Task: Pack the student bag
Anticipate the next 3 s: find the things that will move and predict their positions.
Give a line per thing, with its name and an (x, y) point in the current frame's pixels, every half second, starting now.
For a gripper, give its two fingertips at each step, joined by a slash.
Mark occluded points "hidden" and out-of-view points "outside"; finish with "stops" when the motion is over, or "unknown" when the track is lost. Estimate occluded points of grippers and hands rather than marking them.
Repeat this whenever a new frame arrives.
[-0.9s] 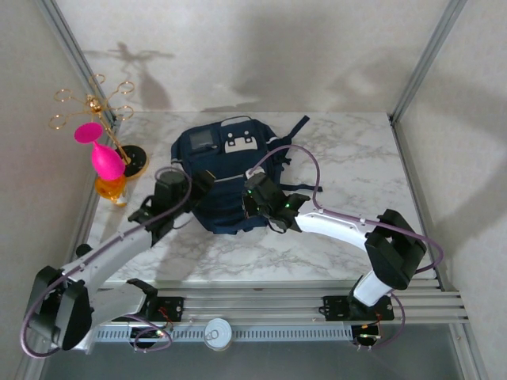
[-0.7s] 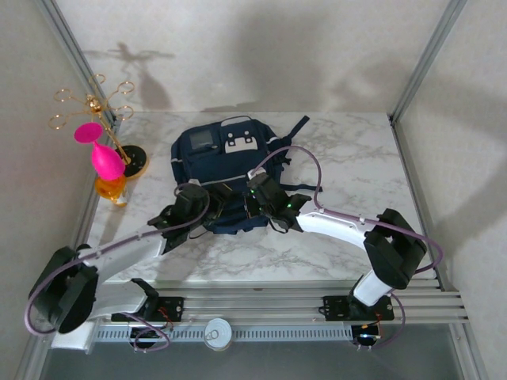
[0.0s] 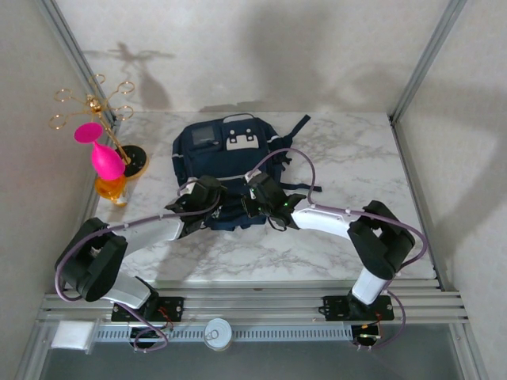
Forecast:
robot's left gripper: (222, 191)/(222, 190) (220, 187)/(220, 187) (211, 185)/(211, 185) (208, 185)/(208, 185) (195, 190)/(212, 178) (133, 199)/(161, 186) (139, 191)/(167, 184)
robot's right gripper: (246, 201)/(249, 200) (244, 199)/(246, 198) (265, 195)/(265, 195) (267, 184)/(268, 184) (273, 171)/(295, 169) (352, 181)/(378, 192) (340, 184)/(367, 188)

